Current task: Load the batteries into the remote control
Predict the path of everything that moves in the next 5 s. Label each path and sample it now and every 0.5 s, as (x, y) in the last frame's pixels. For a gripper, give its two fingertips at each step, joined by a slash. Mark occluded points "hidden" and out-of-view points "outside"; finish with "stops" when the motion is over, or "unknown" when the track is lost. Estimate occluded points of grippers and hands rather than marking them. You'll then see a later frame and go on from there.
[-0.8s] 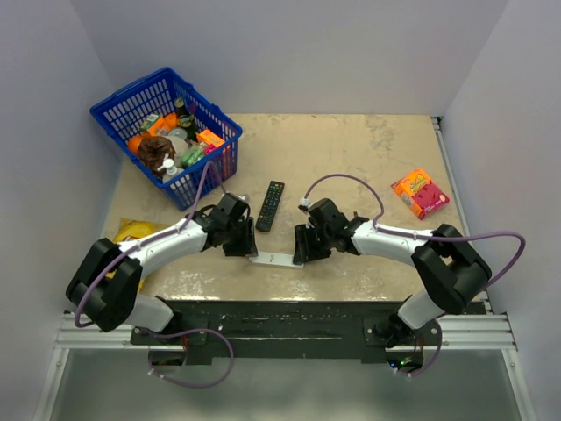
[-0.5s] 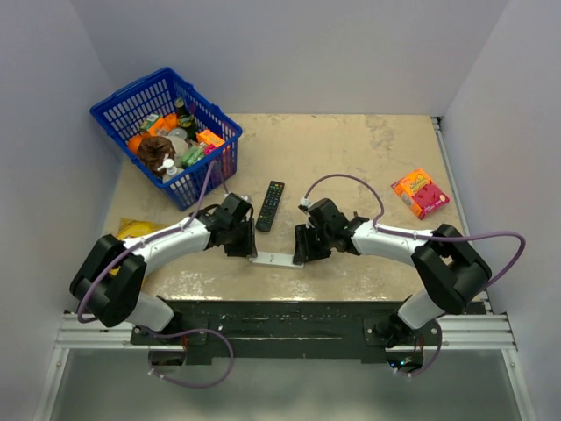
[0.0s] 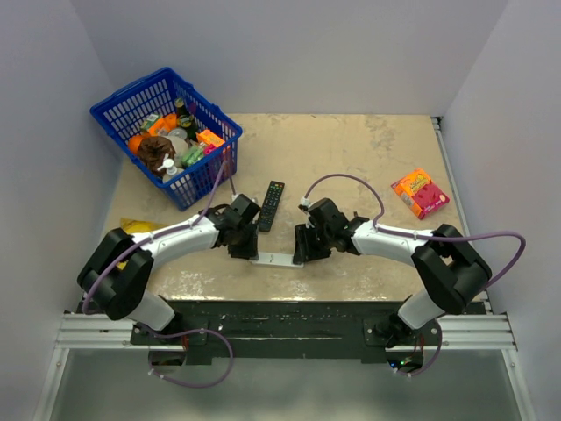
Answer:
white remote control: (277, 260) (277, 260) (277, 260) (277, 260) (277, 260) (278, 260) (284, 252) (317, 220) (367, 220) (370, 223) (369, 226)
robot's left gripper: (249, 257)/(257, 257) (251, 257)/(257, 257) (253, 258)/(259, 258) (241, 244)/(259, 242) (202, 211)/(232, 201) (185, 209)/(216, 198) (185, 209)/(216, 201) (181, 204)/(214, 200) (179, 207)/(212, 203) stops
robot's right gripper: (294, 261)/(304, 259) (294, 261)/(304, 259) (294, 262)/(302, 260) (292, 253)/(307, 248) (277, 261)/(289, 242) (276, 270)/(284, 251) (278, 268)/(283, 259) (333, 214)/(344, 213) (365, 222)/(375, 224) (363, 225)/(374, 229) (358, 218)/(381, 225)

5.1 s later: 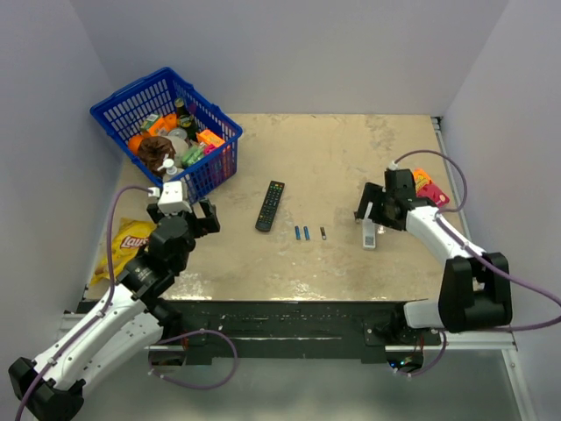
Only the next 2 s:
robot's left gripper: (180, 209)/(213, 205) (182, 210)/(215, 207) (183, 201)/(216, 198) (197, 194)/(230, 190) (171, 172)/(206, 164)
robot's right gripper: (358, 215)/(383, 223) (381, 174)/(411, 185) (408, 154)/(442, 167) (402, 161)/(436, 170) (418, 157)/(459, 162)

